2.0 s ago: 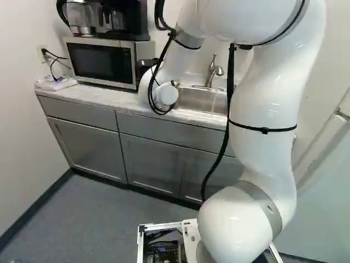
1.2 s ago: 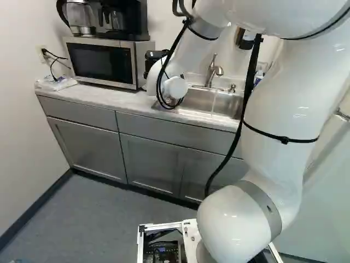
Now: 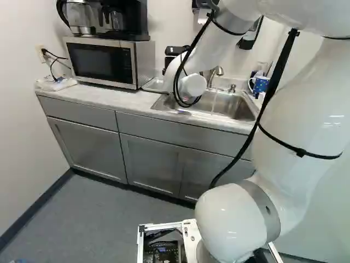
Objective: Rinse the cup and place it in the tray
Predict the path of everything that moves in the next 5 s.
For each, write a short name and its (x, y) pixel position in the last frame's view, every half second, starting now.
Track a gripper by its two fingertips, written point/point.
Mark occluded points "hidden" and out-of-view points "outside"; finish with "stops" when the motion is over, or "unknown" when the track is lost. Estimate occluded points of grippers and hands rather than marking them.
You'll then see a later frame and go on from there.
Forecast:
robot gripper: (169, 71)/(180, 72) (177, 71)/(188, 72) (184, 75)/(195, 76) (191, 79)/(202, 81) (199, 85)/(210, 86) (204, 89)/(215, 90) (208, 91)/(219, 92) stops

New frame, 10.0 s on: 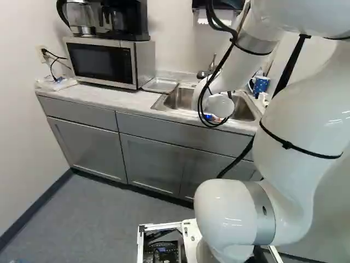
robot gripper: (199, 90)/(210, 91) (192, 87)/(203, 88) (185, 81)/(196, 82) (182, 79)/(193, 81) (180, 77)/(190, 81) (180, 76)/(189, 82) (182, 75)/(188, 83) (184, 74)/(186, 84) (185, 73)/(185, 84) (187, 74)/(183, 84) (188, 74)/(182, 83)

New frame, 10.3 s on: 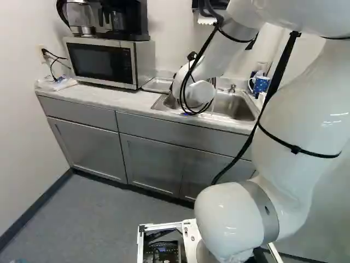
robot gripper: (181, 76)/(189, 82) (180, 77)/(190, 81) (180, 78)/(190, 80) (179, 78)/(190, 79) (179, 78)/(190, 79) (178, 77)/(189, 78) (173, 74)/(184, 75) (169, 73)/(180, 74) (165, 75)/(175, 76) (160, 76)/(170, 77) (158, 76)/(170, 77)

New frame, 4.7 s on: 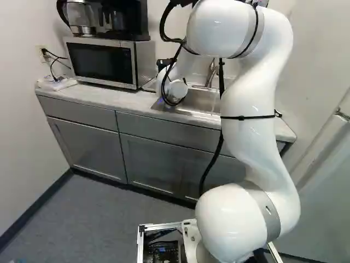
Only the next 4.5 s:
robot gripper: (159, 76)/(170, 77) (158, 76)/(171, 77) (156, 77)/(173, 78) (154, 76)/(175, 78) (154, 72)/(176, 74) (155, 68)/(177, 70) (155, 64)/(177, 66) (156, 61)/(178, 63) (160, 57)/(183, 59) (166, 53)/(189, 55)

